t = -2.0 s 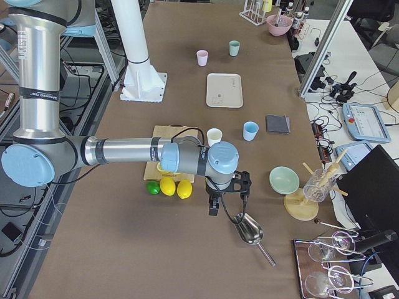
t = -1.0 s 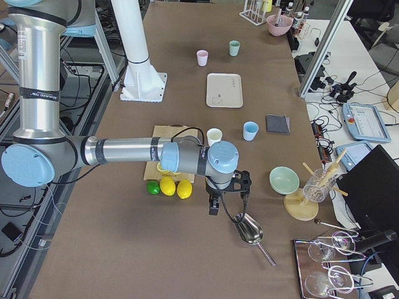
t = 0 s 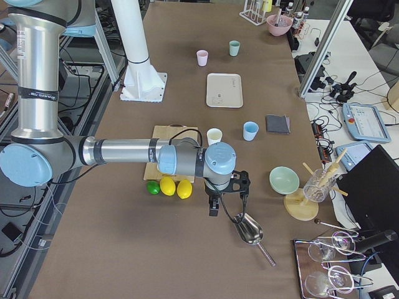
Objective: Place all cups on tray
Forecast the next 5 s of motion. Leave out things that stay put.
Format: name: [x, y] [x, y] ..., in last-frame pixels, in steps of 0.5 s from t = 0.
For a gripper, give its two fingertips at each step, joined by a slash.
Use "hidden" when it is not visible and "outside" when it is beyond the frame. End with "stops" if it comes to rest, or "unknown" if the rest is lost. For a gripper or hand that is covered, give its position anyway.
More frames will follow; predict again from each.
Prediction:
robot's right gripper: [214, 188]/[213, 210] [214, 188]/[213, 210] [214, 188]/[213, 210] [214, 188]/[213, 210] [217, 182]/[216, 204] [224, 159]/[225, 179] [230, 134]/[232, 152] [228, 125]/[229, 140] [219, 131]/[220, 146] [214, 135]/[215, 149] [214, 137]/[214, 150]

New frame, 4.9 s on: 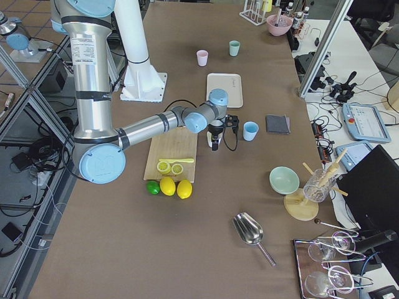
cream cup: [214, 138] [215, 132] [216, 126] [216, 108] [216, 90] [216, 86] [216, 89] [216, 92] stops
robot's left gripper: outside outside outside outside/[233, 0] [225, 7]/[225, 11] [216, 19]/[217, 24] [211, 27]/[212, 32] [209, 29]/[210, 34] [208, 30]/[209, 35] [204, 35]/[204, 41] [203, 42]/[203, 47]
robot's right gripper: [214, 136]/[214, 150] [215, 140]/[215, 144] [216, 129]/[216, 129] [219, 110]/[219, 110] [217, 90]/[217, 90] [216, 84]/[216, 84] [215, 89]/[215, 89] [215, 93]/[215, 94] [216, 94]/[216, 95] [219, 85]/[217, 93] [220, 76]/[218, 88]

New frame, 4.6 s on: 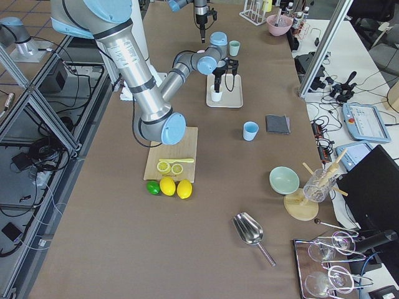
pink cup: [202, 58] hidden hidden hidden hidden [212, 56] [216, 63] [215, 66] [214, 70] [213, 73] [213, 74]
robot's left gripper: [203, 36]/[203, 42] [203, 43]/[203, 49] [202, 50]/[202, 55] [201, 54]/[201, 55] [207, 51]/[207, 52] [211, 53]/[211, 53] [215, 59]/[215, 59] [216, 63]/[216, 63] [213, 67]/[213, 67] [212, 68]/[213, 68] [213, 64]/[215, 69]
robot's right gripper: [219, 81]/[217, 92] [221, 75]/[218, 87] [224, 75]/[221, 87] [227, 76]/[224, 88] [230, 78]/[227, 91] [236, 91]/[235, 104] [245, 107]/[246, 120] [256, 121]/[258, 135] [257, 124]/[259, 137] [255, 126]/[257, 139] [251, 126]/[254, 139]

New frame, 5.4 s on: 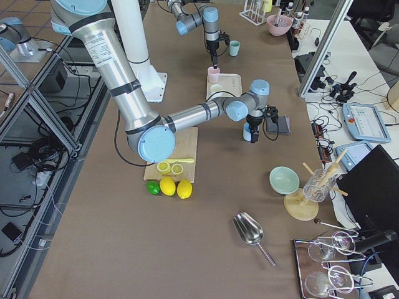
blue cup: [251, 131] [250, 125] [249, 120] [247, 112] [243, 98] [241, 94] [239, 94] stops
robot's left gripper: [213, 61]/[215, 68] [214, 59]/[216, 66] [217, 55]/[219, 62] [222, 49]/[224, 55] [227, 42]/[229, 48] [236, 31]/[236, 37] [240, 24]/[239, 31] [241, 26]/[240, 33] [242, 31]/[241, 38] [238, 36]/[237, 42] [234, 41]/[234, 46]
robot's right gripper: [250, 129]/[252, 142] [247, 132]/[249, 141] [249, 130]/[249, 131] [247, 113]/[248, 113] [243, 99]/[243, 99] [237, 94]/[237, 94] [234, 95]/[234, 96] [234, 96]/[234, 97] [238, 87]/[237, 97] [245, 82]/[242, 94] [249, 78]/[246, 91]

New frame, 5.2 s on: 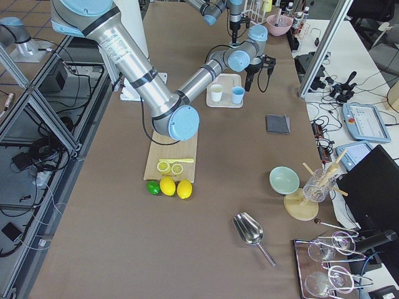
green cup: [234, 48] [235, 48] [235, 48] [235, 54] [234, 65] [233, 73] stops
robot's left gripper: [234, 42]/[234, 46] [235, 44]/[235, 44] [236, 41]/[236, 42] [232, 54]/[232, 54] [231, 64]/[231, 64] [233, 69]/[233, 70] [233, 70]/[233, 71] [238, 54]/[239, 61] [244, 29]/[244, 35] outside/[246, 5] outside
robot's right gripper: [251, 78]/[247, 90] [252, 78]/[248, 91] [250, 81]/[247, 94] [250, 95]/[249, 109] [248, 108]/[248, 123] [246, 116]/[247, 132] [246, 119]/[246, 135] [238, 142]/[240, 159] [221, 169]/[223, 189] [211, 182]/[211, 203] [212, 185]/[211, 207]

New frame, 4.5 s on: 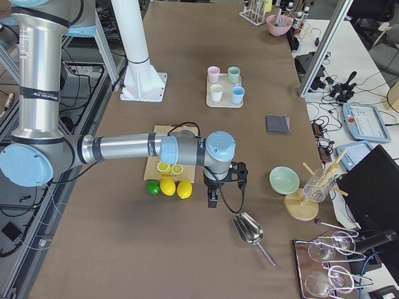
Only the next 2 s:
robot's left gripper: outside/[246, 6] outside outside outside outside

